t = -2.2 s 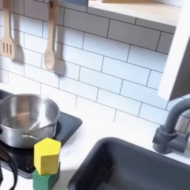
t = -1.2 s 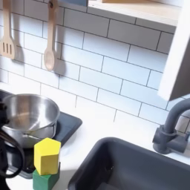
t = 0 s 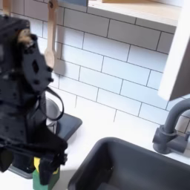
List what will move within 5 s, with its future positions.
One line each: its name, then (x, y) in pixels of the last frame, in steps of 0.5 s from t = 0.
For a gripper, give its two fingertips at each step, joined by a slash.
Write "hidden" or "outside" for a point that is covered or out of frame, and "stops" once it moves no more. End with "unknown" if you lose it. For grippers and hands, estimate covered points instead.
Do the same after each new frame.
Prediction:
gripper: (15, 165)/(50, 175) (28, 154)/(61, 162) (27, 152)/(60, 160) (8, 145)/(41, 151) outside/(24, 152) outside/(18, 159) (3, 156)/(37, 163) (25, 153)/(58, 161) (31, 152)/(62, 159) (29, 152)/(60, 159) (30, 153)/(61, 160)

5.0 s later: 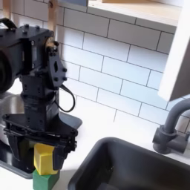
yellow pentagonal block: (47, 156) (48, 157) (49, 157) (51, 158) (52, 159) (53, 158) (58, 149) (64, 142) (75, 148) (77, 153) (77, 149)
gripper: (30, 153)/(61, 160) (32, 156)/(62, 162) (39, 160)/(68, 166) (43, 154)/(72, 160) (45, 154)/(67, 158) (45, 154)/(67, 159) (50, 142)/(72, 146) (56, 137)/(77, 140) (68, 143)/(88, 147) (71, 149)/(90, 153) (69, 144)/(88, 149)

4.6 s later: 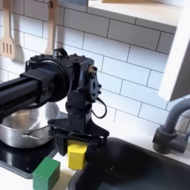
yellow pentagonal block: (77, 155) (76, 149) (69, 145) (69, 147) stops
gripper: (71, 148)/(90, 152) (68, 143)/(86, 147) (62, 139)/(81, 143) (57, 143)/(82, 148) (60, 138)/(86, 144) (57, 138)/(84, 143) (51, 153)/(79, 159) (45, 162)/(74, 169) (36, 165)/(64, 173) (31, 166)/(59, 174) (31, 172)/(59, 180)

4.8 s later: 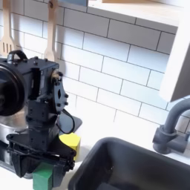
green rectangular block: (46, 175) (46, 175) (46, 175) (46, 176) (48, 169) (54, 154) (55, 146) (55, 140) (60, 137) (66, 136) (70, 135)
gripper: (30, 170)/(59, 177) (32, 174)/(60, 182) (33, 178)/(61, 185) (38, 180)/(56, 184) (41, 176)/(55, 180) (49, 158)/(63, 161) (51, 145)/(65, 148) (51, 143)/(65, 146) (55, 139)/(68, 141) (62, 135)/(75, 138) (67, 137)/(80, 140)

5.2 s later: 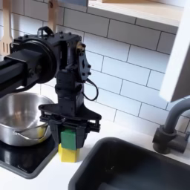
gripper: (67, 137)/(80, 139) (67, 136)/(80, 138) (65, 136)/(78, 138) (62, 138)/(77, 141) (55, 140)/(81, 145) (56, 136)/(81, 142) (59, 130)/(86, 134) (57, 124)/(85, 128) (40, 139)/(71, 145) (22, 182)/outside outside

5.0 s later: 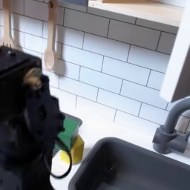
gripper: outside outside outside outside outside (15, 172)/(49, 186) (10, 122)/(44, 133) (15, 102)/(34, 108) (20, 109)/(21, 109) (13, 97)/(13, 97) (12, 70)/(12, 70)

